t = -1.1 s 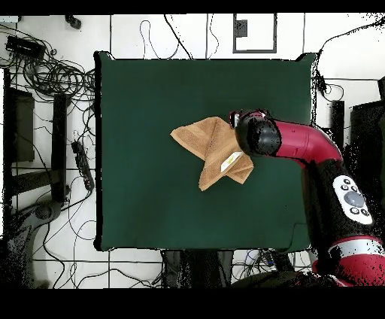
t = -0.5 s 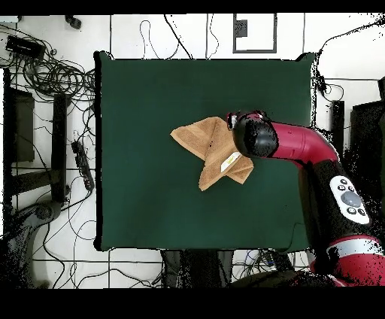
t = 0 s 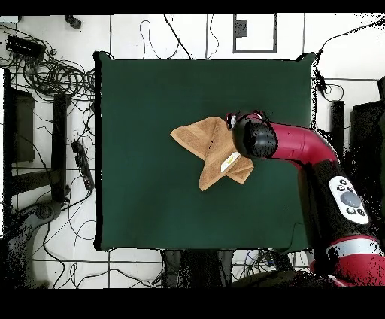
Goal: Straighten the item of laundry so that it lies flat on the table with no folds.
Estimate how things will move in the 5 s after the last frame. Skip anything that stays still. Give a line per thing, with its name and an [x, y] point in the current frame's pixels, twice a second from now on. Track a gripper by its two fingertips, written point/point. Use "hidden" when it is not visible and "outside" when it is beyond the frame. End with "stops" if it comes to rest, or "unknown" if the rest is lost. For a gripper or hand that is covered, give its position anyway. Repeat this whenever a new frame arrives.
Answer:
gripper: [241, 112]/[241, 112] [234, 113]/[246, 112] [233, 114]/[245, 113] [234, 115]/[246, 114] [240, 116]/[252, 115] [249, 118]/[261, 118] [250, 122]/[262, 122] [240, 132]/[252, 132] [239, 133]/[250, 134] [243, 133]/[244, 133] [243, 133]/[243, 133]

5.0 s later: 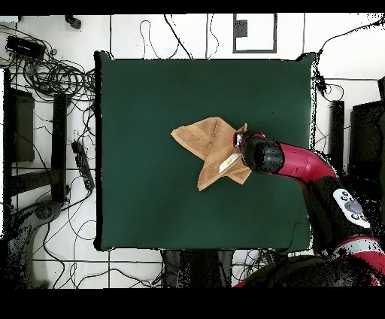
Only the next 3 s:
gripper: [243, 133]/[243, 133] [242, 133]/[242, 133] [240, 135]/[240, 135] [237, 139]/[237, 139] [235, 139]/[235, 139] [236, 139]/[236, 139] [234, 141]/[234, 141]

